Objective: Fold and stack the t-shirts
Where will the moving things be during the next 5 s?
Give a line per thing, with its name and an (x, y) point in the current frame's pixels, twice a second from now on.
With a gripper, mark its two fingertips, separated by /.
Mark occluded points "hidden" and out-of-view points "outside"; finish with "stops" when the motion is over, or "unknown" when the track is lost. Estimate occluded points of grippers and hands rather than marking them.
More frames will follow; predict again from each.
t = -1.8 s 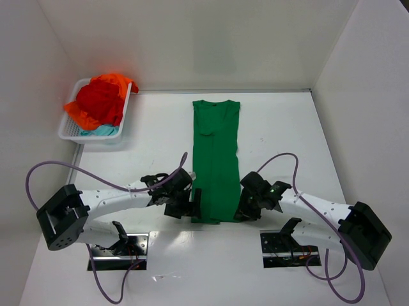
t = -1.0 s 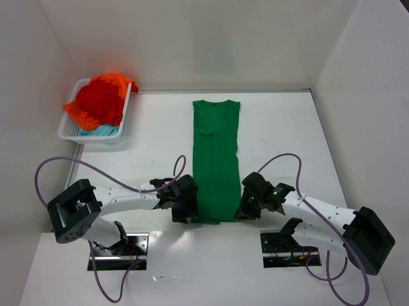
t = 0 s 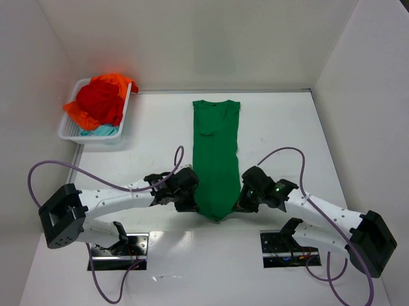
green t-shirt: (216, 159) (216, 146) (215, 144) (215, 142) (215, 139) stops
robot's left gripper: (197, 210)/(197, 210) (196, 185)/(196, 185) (191, 170)/(191, 170) (194, 159)/(194, 159) (197, 151)/(197, 151) (194, 147)/(194, 147) (196, 142)/(196, 142) (184, 140)/(197, 136) (190, 141)/(195, 140) (198, 140)/(198, 140) (198, 140)/(198, 140)
robot's right gripper: (233, 209)/(233, 209) (238, 180)/(238, 180) (233, 168)/(233, 168) (232, 154)/(232, 154) (233, 144)/(233, 144) (232, 144)/(232, 144) (232, 136)/(232, 136) (226, 131)/(240, 137) (237, 135)/(239, 136) (233, 135)/(233, 135) (232, 138)/(233, 138)

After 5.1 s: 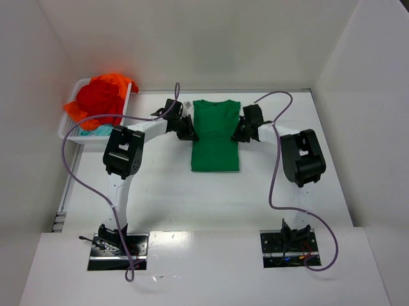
green t-shirt: (216, 136) (216, 135) (216, 135) (216, 135) (216, 135) (216, 135) (212, 144) (208, 163) (202, 166) (200, 165) (201, 163)
robot's left gripper: (198, 139)/(198, 139) (195, 138)/(198, 137) (181, 145)/(193, 142) (184, 172)/(196, 170) (190, 169)/(197, 167) (195, 167)/(195, 167) (195, 177)/(195, 177) (193, 191)/(193, 191) (185, 191)/(185, 191) (176, 168)/(176, 168) (174, 160)/(174, 160)
robot's right gripper: (233, 138)/(233, 138) (233, 134)/(237, 136) (238, 142)/(249, 148) (237, 162)/(245, 166) (234, 167)/(241, 170) (236, 167)/(236, 167) (228, 171)/(228, 171) (232, 182)/(232, 182) (233, 173)/(233, 173) (226, 156)/(226, 156) (220, 144)/(220, 144)

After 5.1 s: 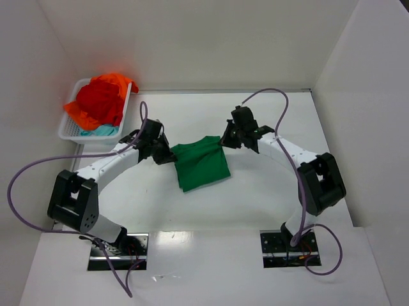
green t-shirt: (201, 163) (201, 160) (200, 159) (200, 159) (200, 159) (199, 155) (201, 148) (200, 145) (198, 142) (197, 138) (197, 138)
robot's left gripper: (176, 159)/(176, 159) (174, 156)/(174, 156) (163, 152)/(174, 145) (166, 149)/(173, 145) (172, 148)/(173, 147) (175, 139)/(175, 139) (177, 127)/(177, 127) (177, 132)/(177, 132) (174, 126)/(174, 126) (166, 126)/(173, 122) (174, 100)/(181, 96)
robot's right gripper: (220, 143)/(220, 143) (217, 137)/(217, 137) (215, 126)/(222, 128) (214, 132)/(224, 135) (210, 135)/(217, 137) (211, 134)/(211, 134) (221, 121)/(221, 121) (223, 127)/(223, 127) (219, 118)/(219, 118) (213, 114)/(222, 117) (227, 128)/(229, 128)

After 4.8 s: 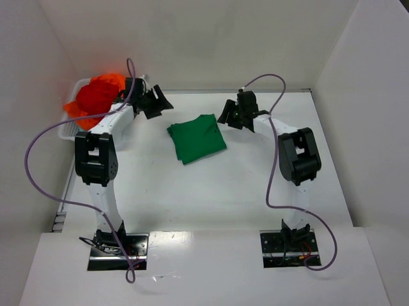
robot's left gripper: (162, 114)/(173, 108) (196, 112)/(204, 109) (205, 116)/(213, 114) (203, 122)/(211, 120) (203, 118)/(212, 115) (201, 106)/(204, 105) (207, 129)/(208, 129) (210, 126)/(211, 125) stops
robot's right gripper: (219, 121)/(229, 124) (224, 134)/(232, 137) (221, 143)/(222, 143) (214, 152)/(215, 153) (215, 156)/(216, 156) (214, 151)/(216, 151) (207, 160)/(209, 161) (208, 162)/(208, 162) (209, 160)/(213, 161) (204, 148)/(211, 149) (210, 153)/(210, 153)

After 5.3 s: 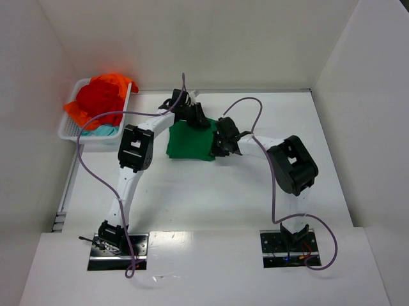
green t-shirt: (192, 139) (192, 140) (192, 140) (192, 140) (192, 140) (192, 140) (200, 137) (218, 130) (253, 118) (284, 111) (300, 115)
robot's left gripper: (207, 126)/(210, 125) (205, 127)/(212, 124) (186, 111)/(198, 108) (172, 130)/(186, 125) (167, 133)/(181, 128) (162, 134)/(175, 129) (160, 136)/(173, 131) (158, 135)/(172, 130) (159, 142)/(172, 137) (159, 146)/(173, 141) (159, 142)/(172, 137)
robot's right gripper: (210, 155)/(210, 155) (210, 156)/(216, 157) (214, 128)/(231, 133) (211, 137)/(227, 140) (207, 137)/(222, 140) (206, 138)/(216, 139) (209, 139)/(209, 139) (238, 125)/(238, 125) (269, 116)/(269, 116) (301, 107)/(301, 107) (317, 113)/(320, 113)

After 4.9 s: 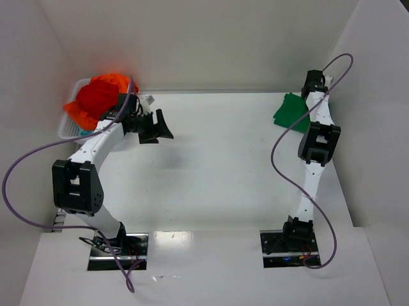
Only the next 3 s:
robot's left gripper: (159, 142)/(172, 137) (158, 140)/(172, 136) (156, 137)/(170, 133) (153, 141)/(168, 137) (151, 138)/(166, 136) (149, 136)/(165, 133) (137, 135)/(157, 133)
robot's right gripper: (317, 113)/(319, 113) (293, 109)/(312, 114) (276, 103)/(292, 111) (274, 113)/(288, 119) (271, 119)/(285, 124) (273, 99)/(291, 107) (282, 96)/(301, 107)

